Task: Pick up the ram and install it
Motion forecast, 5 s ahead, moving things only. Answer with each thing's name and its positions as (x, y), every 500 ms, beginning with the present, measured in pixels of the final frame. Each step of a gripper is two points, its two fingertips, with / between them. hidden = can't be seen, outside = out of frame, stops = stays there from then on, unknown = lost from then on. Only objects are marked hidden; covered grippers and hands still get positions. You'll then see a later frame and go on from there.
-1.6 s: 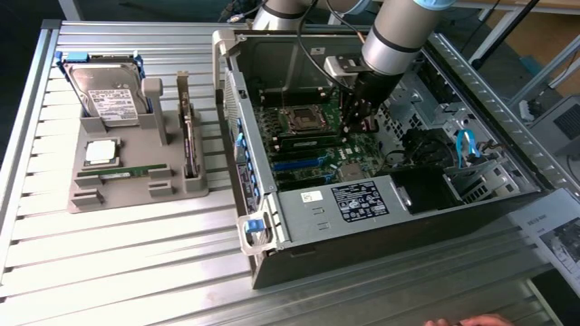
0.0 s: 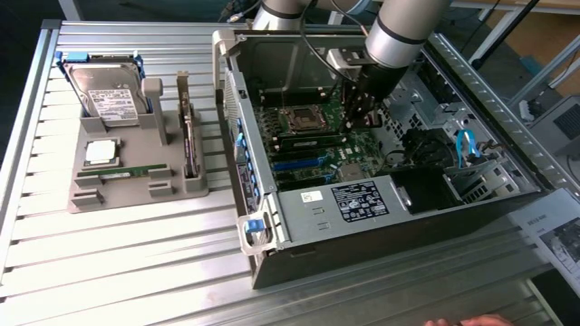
black robot gripper: (347, 131)/(345, 128) (343, 131)/(342, 128) (340, 131)/(338, 128) (336, 131)/(335, 128) (332, 131)/(331, 128) (327, 132)/(325, 129) (322, 133)/(320, 130) (317, 134)/(315, 130) (313, 134)/(311, 130) stops

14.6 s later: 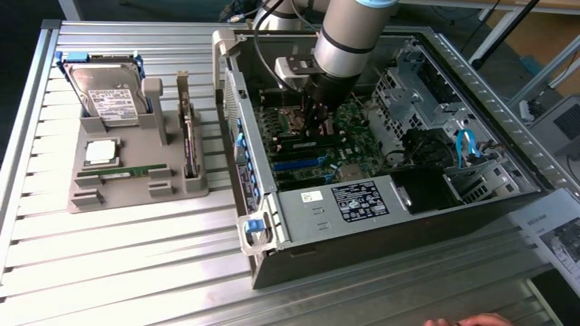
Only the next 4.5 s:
black robot gripper: (307, 139)/(305, 136) (307, 139)/(306, 135) (308, 138)/(306, 134) (308, 137)/(306, 133) (308, 135)/(307, 131) (310, 131)/(309, 127) (312, 127)/(310, 123) (314, 122)/(312, 119) (315, 119)/(314, 115) (318, 111)/(316, 108)

